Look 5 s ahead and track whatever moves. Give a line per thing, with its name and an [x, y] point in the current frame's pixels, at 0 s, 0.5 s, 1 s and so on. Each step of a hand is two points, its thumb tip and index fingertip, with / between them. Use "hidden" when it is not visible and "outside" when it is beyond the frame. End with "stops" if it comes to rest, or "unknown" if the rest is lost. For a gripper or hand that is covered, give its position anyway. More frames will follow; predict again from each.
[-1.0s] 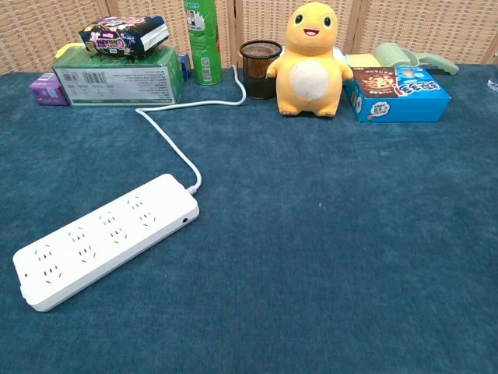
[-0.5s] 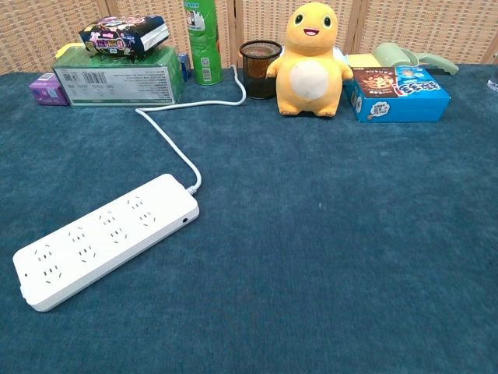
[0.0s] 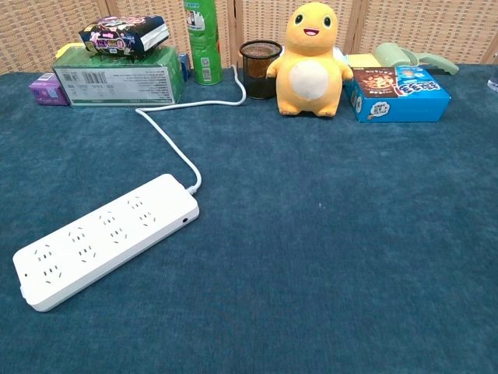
silver and black robot hand: outside [28, 162]/[71, 141] [92, 178]/[122, 168] [125, 190]/[150, 184] [134, 199]/[158, 194] [138, 201]/[160, 197] [138, 202]/[160, 197] [136, 202]/[159, 197] [142, 201]/[164, 196] stops

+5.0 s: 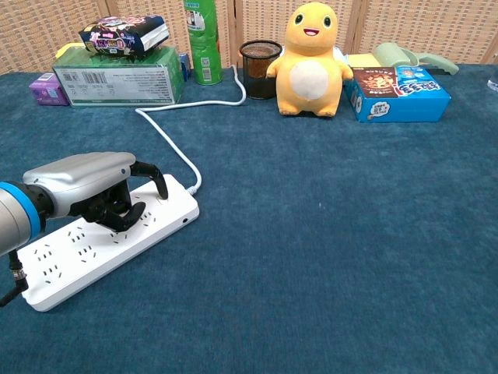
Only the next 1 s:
silver and black robot hand: [142, 203]/[165, 198] [111, 161]/[136, 146] outside

